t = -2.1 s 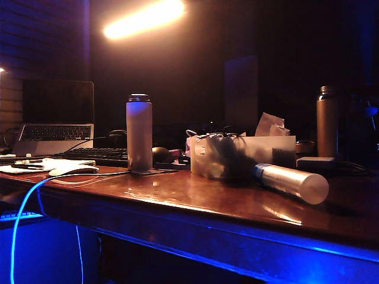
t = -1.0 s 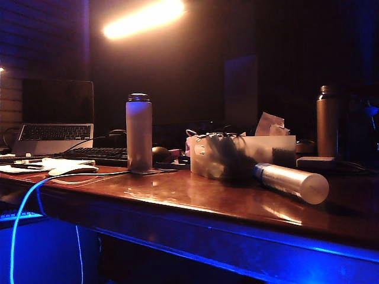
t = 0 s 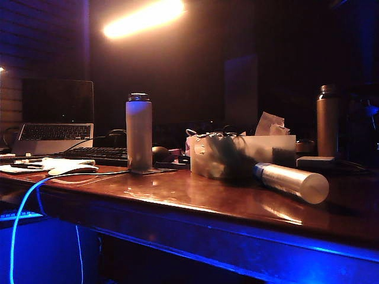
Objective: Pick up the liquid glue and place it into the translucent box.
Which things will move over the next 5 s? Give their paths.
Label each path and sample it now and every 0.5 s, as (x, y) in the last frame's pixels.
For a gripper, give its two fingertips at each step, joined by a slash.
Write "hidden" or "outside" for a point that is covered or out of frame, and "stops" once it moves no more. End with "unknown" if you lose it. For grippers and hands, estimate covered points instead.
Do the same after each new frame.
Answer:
clear liquid glue bottle with blue cap: (291, 182) (291, 182) (291, 182) (291, 182) (291, 182) (294, 181) (296, 180) (288, 157) (277, 124) (266, 93) (256, 95)
robot's right gripper: (334, 6)/(335, 6) (280, 84)/(280, 84) (255, 126)/(279, 133) (251, 139)/(286, 148) (250, 166)/(285, 169) (253, 184)/(289, 185) (265, 187)/(281, 187) (266, 179)/(283, 180) (256, 139)/(272, 140) (244, 89)/(259, 89) (239, 83)/(253, 81)

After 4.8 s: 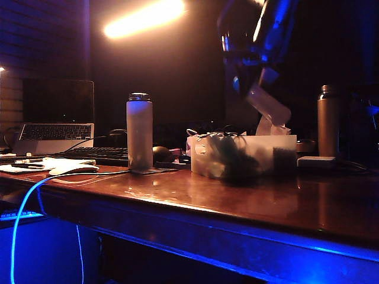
clear liquid glue bottle with blue cap: (264, 102) (248, 88) (243, 123) (242, 139) stops
robot's right gripper: (244, 98)/(258, 96) (233, 73)/(247, 71) (224, 113)/(238, 112) (216, 124)/(246, 120) (233, 91)/(246, 89) (263, 38)/(263, 38) outside outside outside outside (301, 87)/(301, 86)

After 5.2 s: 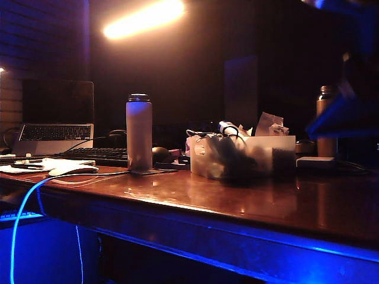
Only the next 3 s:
robot's right gripper: (312, 127)/(312, 127) (341, 195)/(341, 195) (343, 202)/(343, 202) (338, 152)/(339, 152) (378, 123)/outside outside outside

